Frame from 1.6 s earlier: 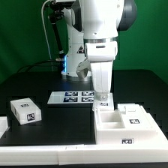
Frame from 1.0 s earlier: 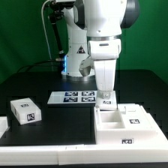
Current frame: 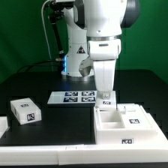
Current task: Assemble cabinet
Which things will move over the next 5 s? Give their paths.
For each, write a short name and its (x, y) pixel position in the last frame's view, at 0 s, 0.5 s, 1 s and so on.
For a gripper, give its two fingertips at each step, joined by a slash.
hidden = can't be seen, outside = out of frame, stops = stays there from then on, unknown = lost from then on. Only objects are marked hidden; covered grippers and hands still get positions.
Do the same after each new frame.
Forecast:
white cabinet door: (106, 100) (106, 101) (106, 101) (107, 103) (109, 107) (110, 110) (111, 115) (112, 117) stops
gripper: (106, 98)/(106, 97) (106, 98)/(106, 98) (106, 99)/(106, 98) (105, 101)/(105, 100) (109, 105)/(109, 104) (110, 108)/(110, 107) (111, 112)/(111, 111) (112, 118)/(112, 116) (111, 117)/(111, 112) (101, 111)/(108, 100) (102, 96)/(114, 87)

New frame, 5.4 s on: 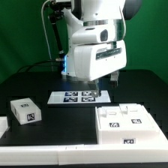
white cabinet door: (112, 118) (112, 118) (112, 118) (112, 118) (112, 118) (112, 118) (111, 117) (111, 117) (110, 116) (108, 114) (108, 109)
white cabinet door: (134, 115) (134, 115) (134, 115) (134, 115) (134, 115) (134, 115) (133, 115) (132, 114) (131, 114) (129, 111) (130, 107)
white cabinet body: (125, 126) (125, 126) (125, 126) (125, 126) (125, 126) (125, 126) (125, 126) (124, 125) (123, 125) (121, 121) (119, 114)
gripper: (99, 96)/(113, 88) (96, 95)/(118, 89) (95, 95)/(125, 91) (98, 98)/(129, 94) (104, 111)/(134, 107) (103, 117)/(133, 112) (99, 122)/(128, 117) (101, 123)/(129, 118) (111, 122)/(119, 120) (107, 118)/(115, 116) (104, 98)/(112, 97)

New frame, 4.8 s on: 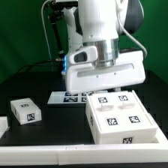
white cabinet door: (107, 111) (110, 106) (114, 123) stops
white cabinet door: (129, 109) (131, 103) (141, 121) stops
white cabinet body: (119, 118) (119, 110) (125, 117) stops
white cabinet top block: (26, 111) (26, 111) (26, 111) (26, 111) (26, 111) (26, 111) (26, 111) (26, 111) (28, 111) (39, 113) (48, 114)
gripper: (104, 107)/(112, 106) (106, 85)/(114, 84) (111, 76)/(117, 76) (106, 78)/(122, 76) (53, 94)/(82, 89) (27, 95)/(57, 91) (17, 98)/(46, 93) (8, 102)/(36, 96) (13, 107)/(39, 103) (34, 110)/(60, 106) (29, 107)/(56, 103)

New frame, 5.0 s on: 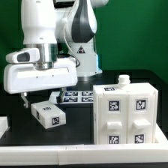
white cabinet top block: (48, 114) (48, 114) (48, 114) (48, 114) (49, 114) (51, 109) (65, 85) (99, 57) (104, 59) (115, 66) (126, 71)
gripper: (29, 107)/(56, 103) (32, 108)/(59, 103) (35, 111)/(62, 105) (34, 114)/(61, 108) (36, 117)/(59, 111) (38, 115)/(57, 111) (49, 85)/(69, 83) (84, 57)/(108, 55) (86, 61)/(110, 58) (98, 67)/(123, 64) (113, 71)/(137, 68)

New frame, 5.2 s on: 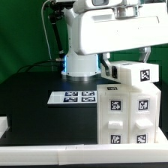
white cabinet door: (115, 122) (115, 122) (115, 123) (115, 122) (116, 122) (116, 121) (116, 121) (114, 120) (112, 120) stops
white cabinet door: (143, 121) (142, 121) (142, 122) (143, 121) (143, 121) (143, 121) (143, 121) (141, 121) (139, 121) stops
white cabinet top block: (130, 73) (129, 75) (129, 78) (129, 78) (128, 78) (126, 78) (125, 77) (126, 76) stops
gripper: (115, 74)/(139, 70) (113, 80)/(136, 76) (114, 80)/(137, 76) (114, 80)/(137, 76) (113, 80)/(140, 76) (115, 81)/(142, 77) (116, 81)/(140, 78) (120, 80)/(138, 78) (123, 80)/(132, 80) (120, 75)/(136, 72) (117, 64)/(136, 57)

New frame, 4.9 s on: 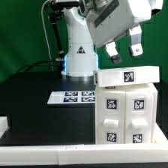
white cabinet door: (112, 120) (112, 120) (112, 120) (112, 120) (112, 120) (112, 120) (111, 119) (110, 119) (108, 118) (105, 117) (103, 116)
white cabinet door: (139, 121) (139, 121) (139, 121) (139, 121) (139, 121) (139, 121) (138, 120) (137, 120) (134, 120) (130, 120) (127, 121)
white cabinet body: (125, 115) (125, 115) (125, 115) (125, 115) (125, 115) (125, 115) (125, 115) (124, 114) (123, 114) (122, 114) (120, 114)
white cabinet top block: (127, 76) (127, 76) (127, 76) (127, 76) (127, 76) (127, 76) (126, 76) (126, 75) (125, 75) (124, 76) (123, 76)
gripper: (118, 63)/(135, 56) (114, 66)/(146, 57) (112, 64)/(152, 53) (113, 66)/(149, 58) (118, 64)/(142, 60) (132, 66)/(133, 64) (134, 73)/(122, 70) (129, 77)/(120, 74) (121, 77)/(119, 74) (114, 78)/(127, 74) (111, 78)/(132, 74)

